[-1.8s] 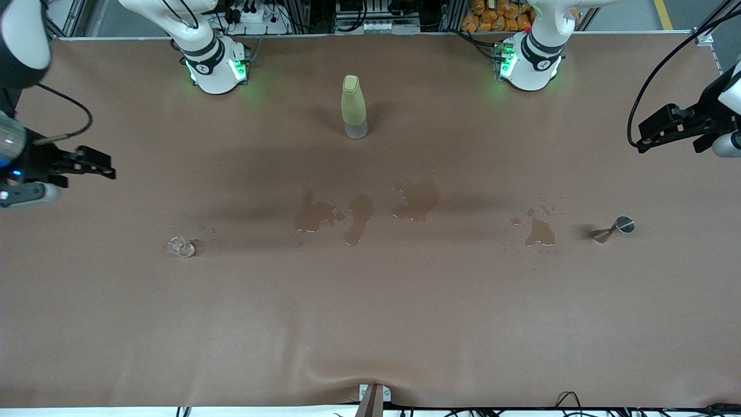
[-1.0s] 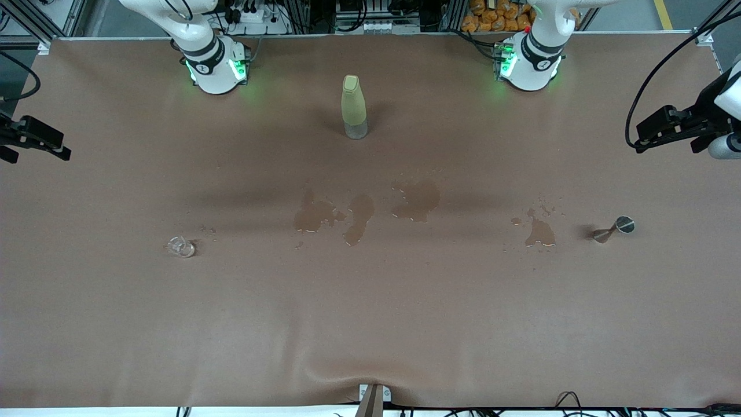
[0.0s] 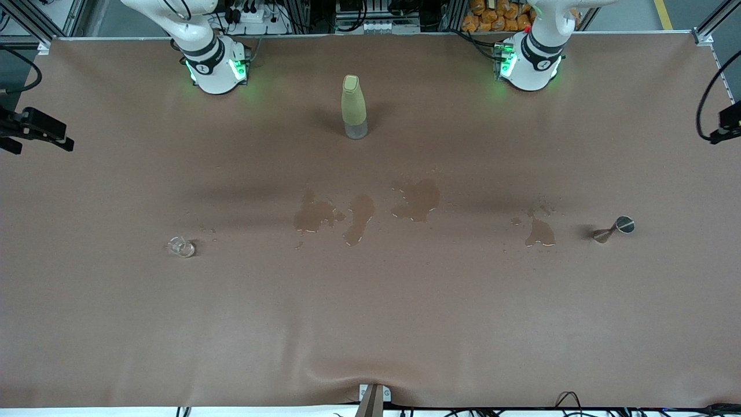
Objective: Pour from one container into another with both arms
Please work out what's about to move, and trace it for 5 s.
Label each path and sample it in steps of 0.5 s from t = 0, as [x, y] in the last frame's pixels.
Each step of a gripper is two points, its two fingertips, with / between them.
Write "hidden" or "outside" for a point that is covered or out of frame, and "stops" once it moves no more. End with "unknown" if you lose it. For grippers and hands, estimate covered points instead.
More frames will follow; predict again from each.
robot's left gripper: [712, 142]/outside [738, 151]/outside outside [733, 185]/outside [722, 198]/outside [695, 210]/[717, 241] [656, 213]/[671, 245] [650, 213]/[664, 245] [637, 209]/[647, 240] [619, 213]/[628, 243] [618, 214]/[627, 244]
robot's right gripper: [25, 151]/[73, 148] [26, 151]/[74, 148] [25, 151]/[73, 148] [22, 149]/[70, 151] [24, 149]/[72, 151] [22, 150]/[70, 152] [15, 150]/[64, 150] outside/[11, 138] outside outside/[11, 151] [51, 219]/[60, 184]

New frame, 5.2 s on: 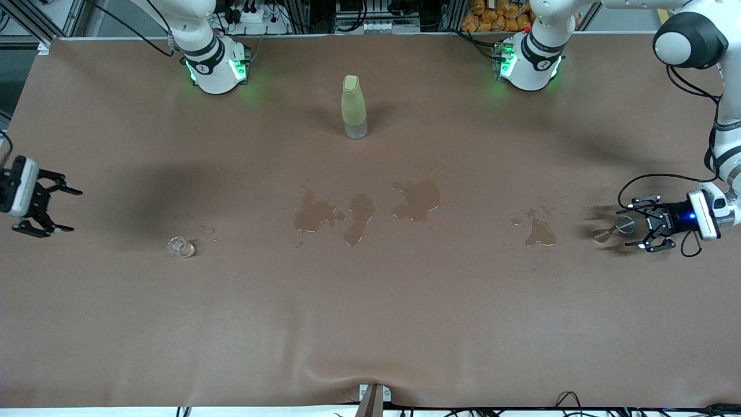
metal jigger: [615, 229] [615, 229] [615, 229] [615, 229] [615, 229] [615, 230] [613, 232] [598, 238] [547, 255] [492, 268] [437, 269]
robot's left gripper: [618, 215]/[627, 244] [609, 216]/[617, 244] [609, 219]/[615, 242] [606, 219]/[612, 241] [606, 224]/[610, 239] [607, 228]/[609, 235] [607, 229]/[609, 236] [589, 235]/[591, 242] [541, 252]/[542, 260] [479, 271]/[480, 279] [429, 264]/[430, 272]
robot's right gripper: [71, 229]/[79, 196] [114, 244]/[120, 214] [141, 249]/[148, 221] [157, 247]/[166, 220] [162, 250]/[174, 223] [159, 256]/[174, 229] [172, 262]/[186, 235] [184, 267]/[199, 240] [190, 267]/[202, 244] [198, 260]/[202, 253] [204, 257]/[206, 252]

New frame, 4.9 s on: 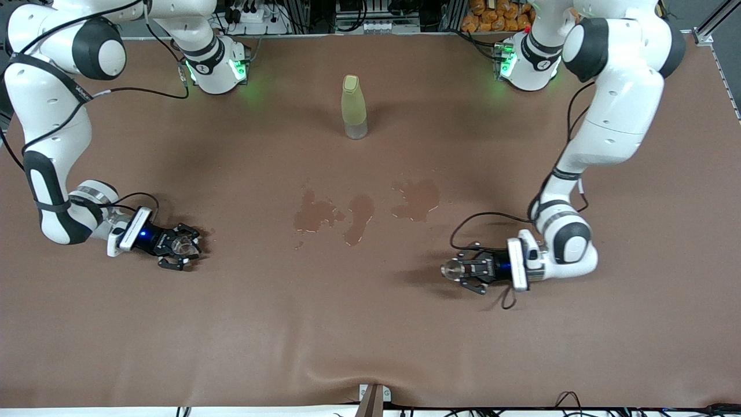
small clear glass: [183, 246] [189, 240] [189, 228] [204, 209] [237, 202] [273, 202] [305, 199] [329, 198] [335, 197] [341, 195] [340, 194]
metal jigger: [450, 272] [387, 255] [362, 248] [356, 241] [344, 228] [339, 224] stops
robot's left gripper: [442, 267]/[443, 275] [380, 249]/[380, 256] [356, 245]/[356, 252] [353, 243]/[354, 251] [337, 227]/[337, 234] stops
robot's right gripper: [201, 259]/[204, 254] [211, 250]/[212, 244] [210, 231]/[210, 225] [227, 208]/[226, 201] [263, 205]/[263, 198] [299, 206]/[300, 199] [331, 205]/[331, 198] [352, 204]/[354, 198] [361, 204]/[362, 198] stops

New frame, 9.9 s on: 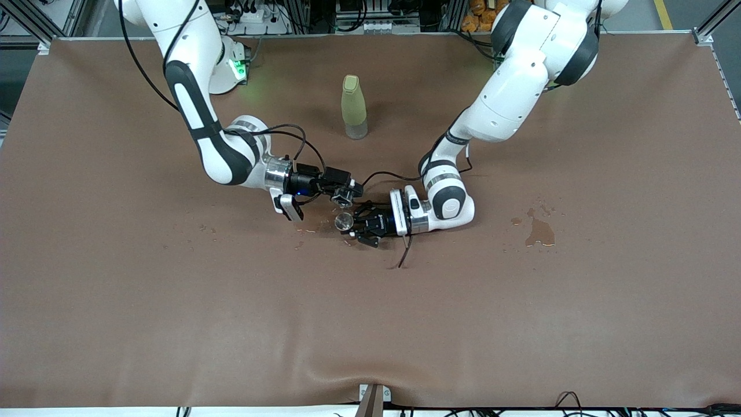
small clear glass: [343, 196] [343, 196] [344, 196] [343, 198] [342, 201] [290, 207] [233, 208] [191, 206] [183, 209] [189, 213] [192, 219]
metal jigger: [344, 225] [345, 225] [345, 226] [345, 226] [345, 227] [366, 246] [408, 264] [483, 267] [541, 252] [543, 241] [545, 234]
robot's left gripper: [339, 225]/[340, 232] [339, 226]/[340, 233] [340, 226]/[341, 233] [339, 226]/[340, 233] [339, 227]/[340, 234] [359, 248]/[361, 256] [394, 265]/[396, 272] [468, 262]/[470, 271] [542, 248]/[544, 256] [537, 235]/[538, 242] [536, 230]/[538, 237]
robot's right gripper: [370, 194]/[370, 191] [370, 194]/[370, 192] [370, 195]/[370, 193] [370, 197]/[369, 196] [369, 199]/[368, 198] [330, 211]/[331, 206] [255, 210]/[255, 203] [212, 212]/[213, 206] [203, 218]/[205, 212] [210, 221]/[211, 216] [212, 228]/[213, 222]

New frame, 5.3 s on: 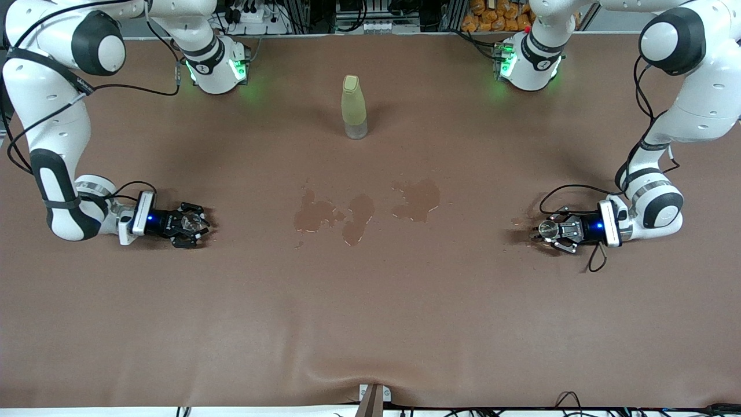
robot's left gripper: [535, 230]/[536, 237] [538, 232]/[539, 239] [538, 232]/[540, 240] [540, 232]/[542, 241] [543, 230]/[545, 245] [544, 227]/[549, 248] [563, 225]/[568, 247] [595, 222]/[598, 244] [644, 214]/[651, 241] [683, 197]/[702, 226] [727, 164]/outside
robot's right gripper: [212, 231]/[213, 226] [206, 237]/[208, 228] [192, 244]/[199, 217] [169, 243]/[174, 215] [123, 237]/[129, 206] [63, 218]/[78, 187] [9, 187]/[45, 167] [19, 171]/[63, 160] [34, 165]/[79, 159] [25, 163]/[74, 157] [22, 150]/[70, 147]

